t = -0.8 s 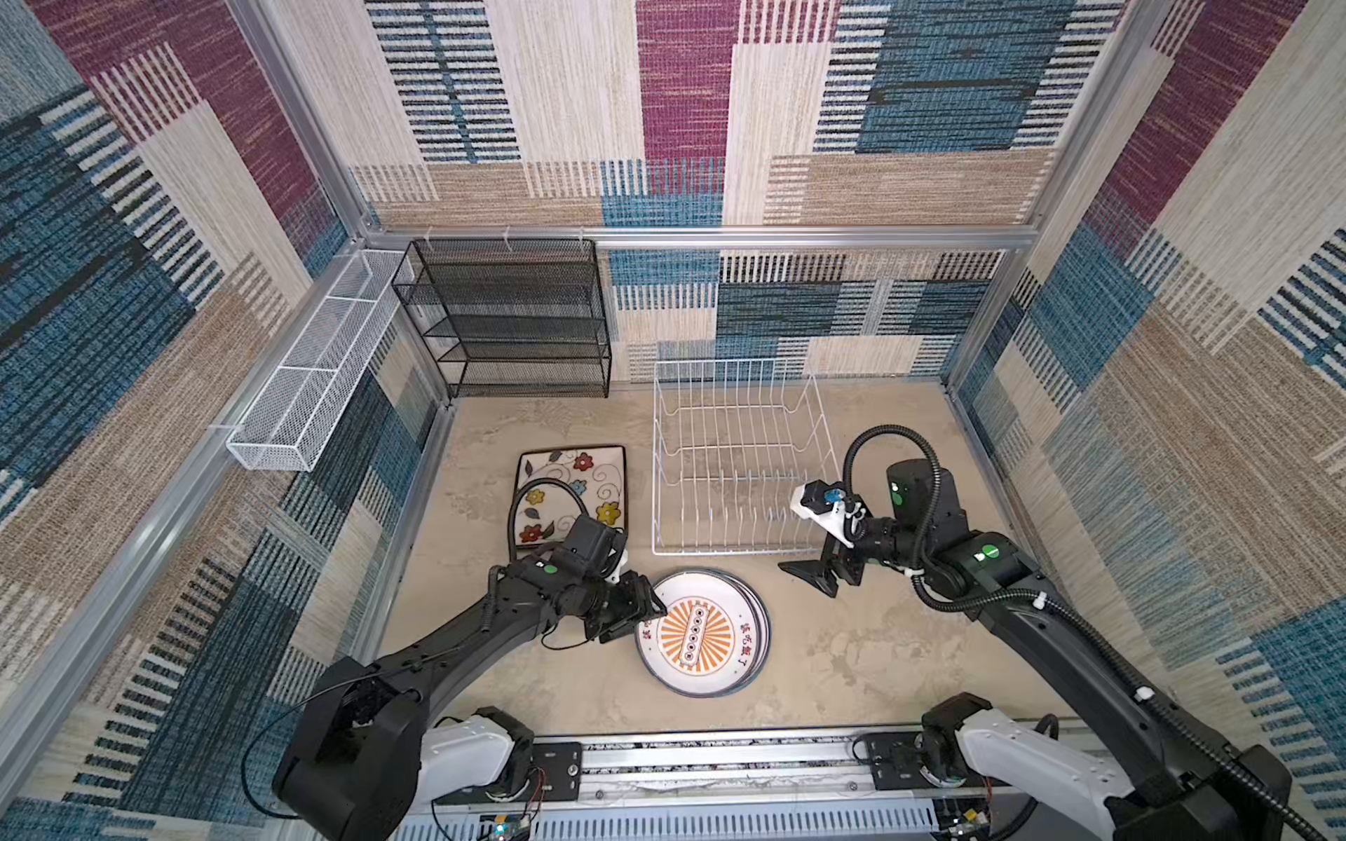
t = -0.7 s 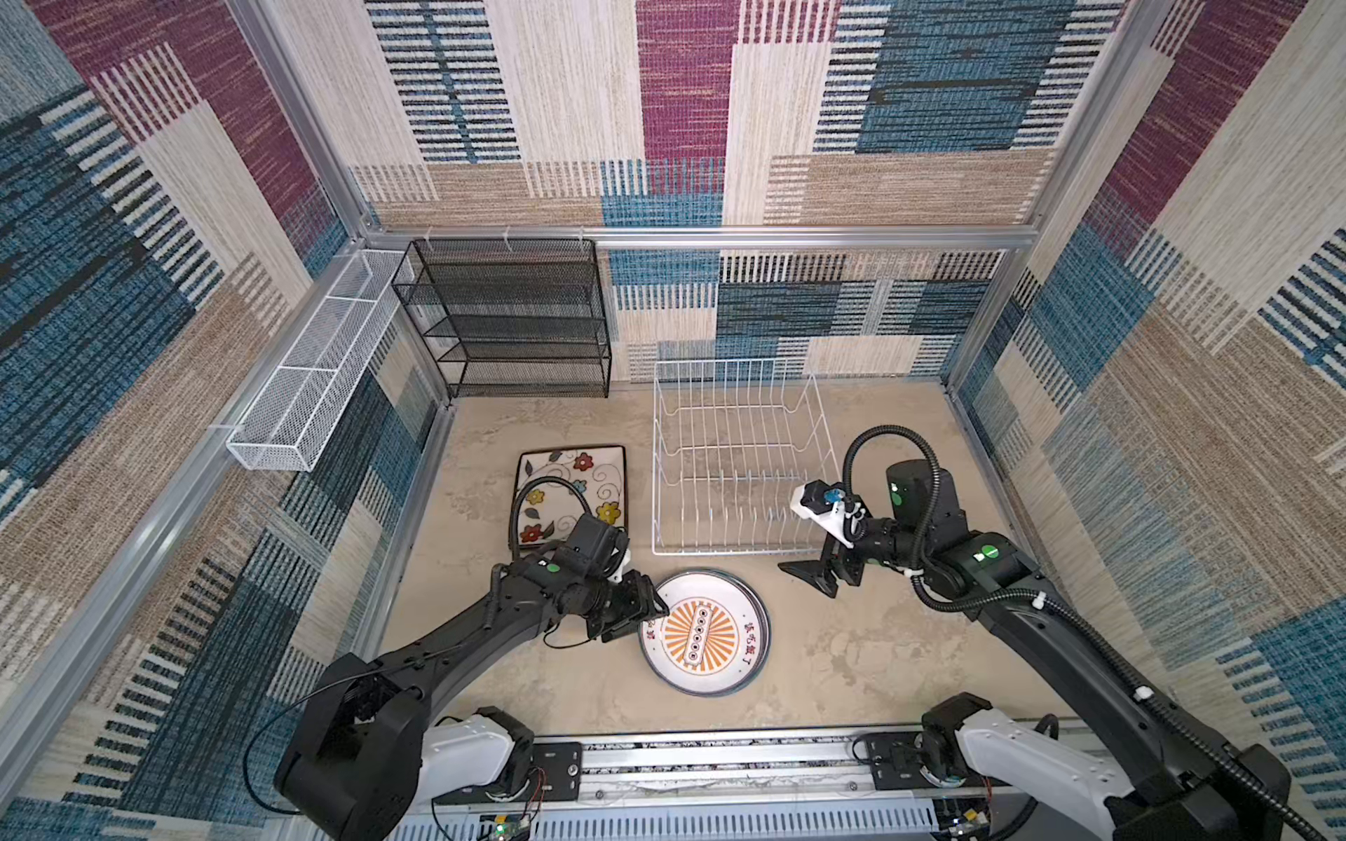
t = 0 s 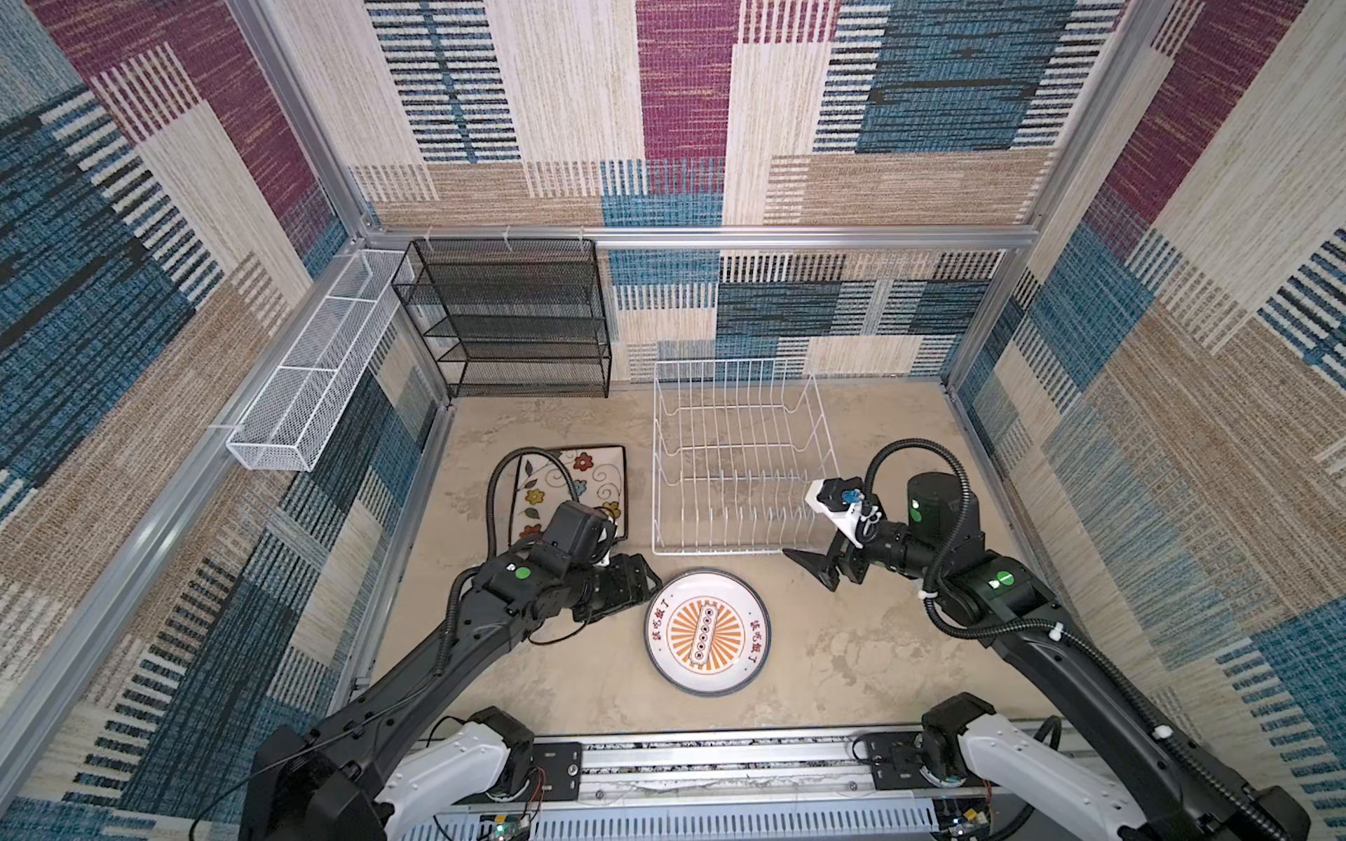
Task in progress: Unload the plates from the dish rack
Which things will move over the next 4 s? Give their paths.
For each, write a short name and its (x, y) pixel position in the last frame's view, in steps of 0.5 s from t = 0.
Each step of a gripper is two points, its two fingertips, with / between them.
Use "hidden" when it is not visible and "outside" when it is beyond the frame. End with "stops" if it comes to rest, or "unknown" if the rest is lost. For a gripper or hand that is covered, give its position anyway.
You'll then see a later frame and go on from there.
robot's left gripper: (625, 599)/(661, 585) (547, 537)/(607, 533) (497, 532)/(561, 529) (483, 541)/(542, 532) (492, 528)/(548, 519) (485, 520)/(540, 510) (487, 505)/(540, 496) stops
robot's right gripper: (784, 550)/(812, 494) (844, 472)/(907, 450) (891, 480)/(954, 485) (903, 498)/(963, 509) (904, 505)/(962, 518) (893, 492)/(949, 501) (873, 489)/(927, 492) stops

